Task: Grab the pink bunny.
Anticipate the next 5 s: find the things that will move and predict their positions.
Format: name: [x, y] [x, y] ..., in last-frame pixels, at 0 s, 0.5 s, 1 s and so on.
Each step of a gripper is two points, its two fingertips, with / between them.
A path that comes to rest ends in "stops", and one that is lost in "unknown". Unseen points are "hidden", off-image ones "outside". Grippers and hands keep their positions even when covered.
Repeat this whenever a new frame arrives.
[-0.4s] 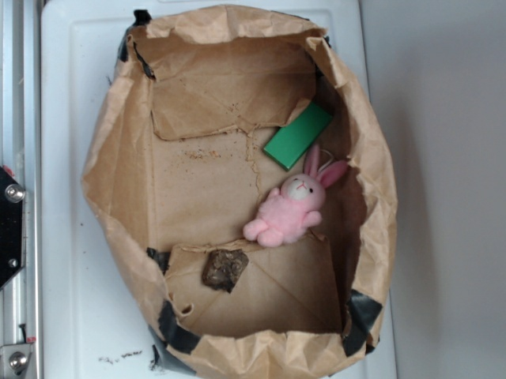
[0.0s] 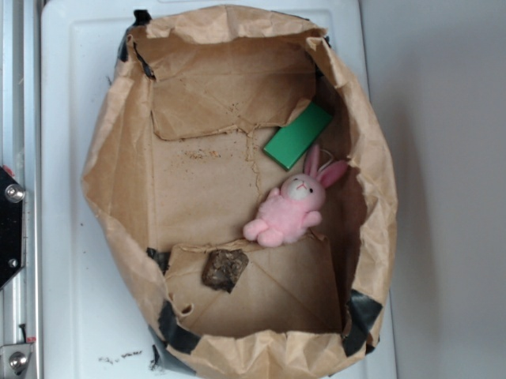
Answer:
pink plush bunny: [293, 205] [293, 205] [293, 205] [293, 205] [293, 205] [295, 213] [303, 216] [309, 214] [315, 213] [318, 218] [314, 222]
black robot gripper: outside outside [255, 162]/[283, 229] [255, 162]/[283, 227] [255, 162]/[283, 227] [251, 176]/[274, 238] [276, 181]/[300, 242] [296, 184]/[322, 243] [304, 192]/[327, 240] [303, 204]/[325, 235] [295, 210]/[320, 241]

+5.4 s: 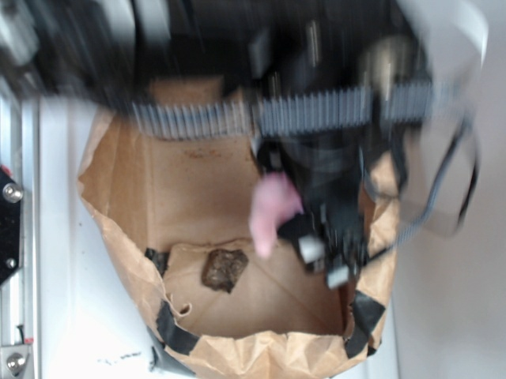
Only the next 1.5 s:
pink plush bunny: [312, 175] [266, 117] [181, 122] [175, 122]
black robot gripper: [285, 168]/[312, 207] [242, 115]/[258, 153] [145, 120]/[157, 159] [141, 120]/[153, 159]

